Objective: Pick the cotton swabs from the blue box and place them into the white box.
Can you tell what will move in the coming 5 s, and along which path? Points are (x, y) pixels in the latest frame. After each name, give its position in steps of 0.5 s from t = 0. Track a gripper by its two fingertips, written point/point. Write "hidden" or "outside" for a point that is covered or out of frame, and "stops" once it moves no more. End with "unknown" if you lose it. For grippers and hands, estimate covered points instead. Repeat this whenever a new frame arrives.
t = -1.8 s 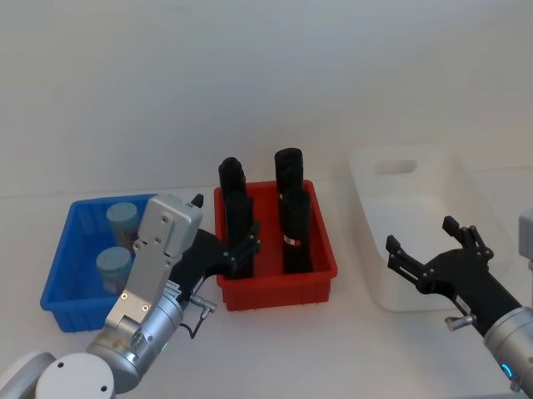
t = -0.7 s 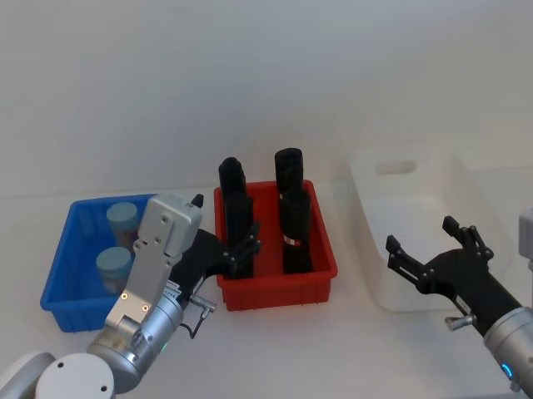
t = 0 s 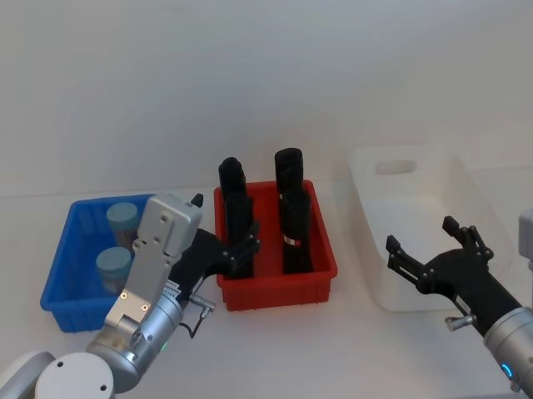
cotton swab jar with blue lid: (116, 270) (116, 270) hidden (116, 270) (116, 270) (116, 270) (116, 270) (116, 270) (117, 269) (125, 252) (139, 229)
robot's left gripper: (192, 210)/(247, 235) (182, 212)/(235, 235) (144, 225)/(195, 243) (114, 240)/(164, 255) (98, 253)/(146, 267) (93, 261)/(139, 274) (82, 262)/(128, 275) (80, 265)/(125, 277) (93, 265)/(126, 275) (96, 252)/(126, 262) (114, 217)/(144, 231)

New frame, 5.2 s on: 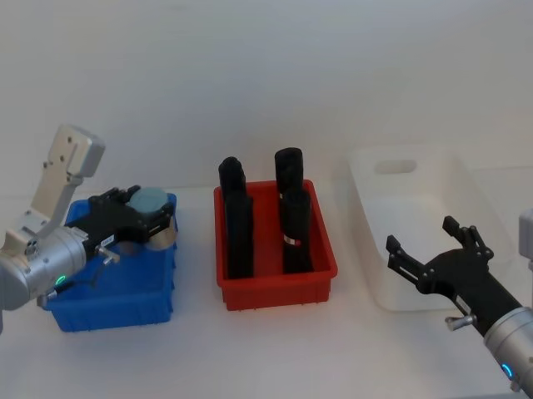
cotton swab jar with blue lid: (153, 219) (203, 197) (262, 191) (299, 194) (317, 195) (323, 195) (326, 196) (326, 196) (325, 203) (323, 218) (324, 214)
robot's left gripper: (127, 205)/(157, 220) (181, 179)/(209, 200) (241, 168)/(266, 194) (290, 167)/(312, 197) (306, 167)/(326, 199) (310, 167)/(331, 200) (312, 167)/(332, 200) (312, 167)/(332, 200) (312, 167)/(332, 200) (310, 165)/(334, 202) (306, 160)/(336, 208)
robot's right gripper: (383, 251)/(436, 232) (383, 251)/(436, 232) (383, 251)/(436, 232) (377, 253)/(429, 232) (358, 261)/(408, 234) (345, 277)/(393, 244) (329, 268)/(374, 229) (312, 257)/(356, 215) (297, 250)/(340, 206) (296, 232)/(327, 200) (296, 224)/(325, 195)

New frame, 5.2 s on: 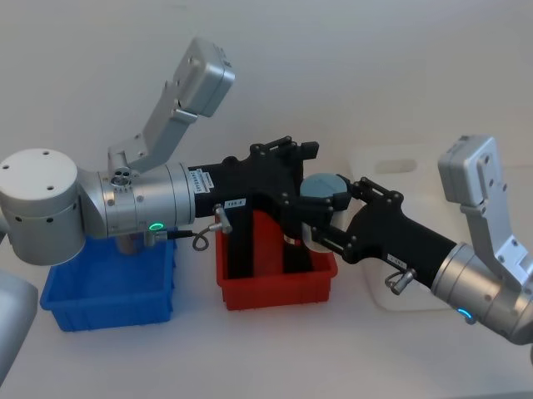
cotton swab jar with blue lid: (325, 212) (361, 205) (403, 199) (454, 193) (465, 217) (442, 243) (424, 253) stops
robot's left gripper: (306, 160)/(336, 208) (306, 160)/(336, 208) (306, 160)/(336, 208) (306, 160)/(336, 208) (306, 160)/(336, 208) (306, 160)/(336, 208) (306, 160)/(336, 208) (304, 161)/(335, 209) (284, 169)/(321, 213) (263, 177)/(305, 217) (239, 188)/(285, 222)
robot's right gripper: (298, 222)/(326, 194) (323, 215)/(353, 189) (378, 204)/(410, 184) (433, 193)/(467, 181) (453, 194)/(487, 188) (443, 199)/(493, 192) (443, 195)/(493, 188) (441, 196)/(491, 189) (422, 213)/(473, 202) (399, 235)/(451, 219) (383, 251)/(436, 232)

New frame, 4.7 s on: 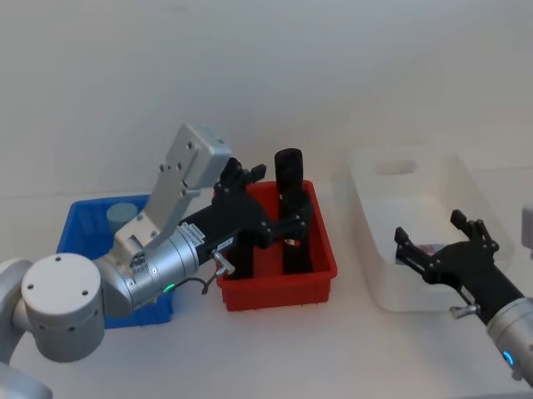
black rolled bundle with label: (296, 231) (296, 231) (296, 231) (296, 231) (296, 231) (296, 231) (296, 231) (295, 231) (292, 228) (291, 209) (310, 165)
robot's left gripper: (255, 181)/(298, 218) (228, 192)/(277, 225) (203, 205)/(255, 233) (193, 210)/(247, 236) stops
robot's right gripper: (391, 242)/(444, 225) (382, 251)/(436, 232) (383, 251)/(436, 231) (376, 249)/(429, 229) (355, 240)/(404, 217) (326, 232)/(370, 207) (294, 231)/(333, 203) (270, 229)/(304, 202) (265, 222)/(283, 207) (264, 193)/(279, 181) (286, 144)/(302, 135)

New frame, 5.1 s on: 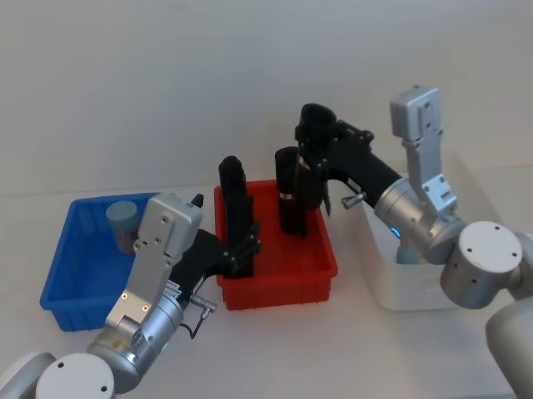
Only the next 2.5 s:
black rolled bundle with label: (314, 156) (354, 154) (387, 183) (385, 203) (383, 224) (382, 236)
robot's right gripper: (292, 139)/(308, 129) (332, 135)/(350, 127) (365, 164)/(383, 156) (374, 187)/(402, 176) (368, 199)/(416, 179) (368, 200)/(417, 180)

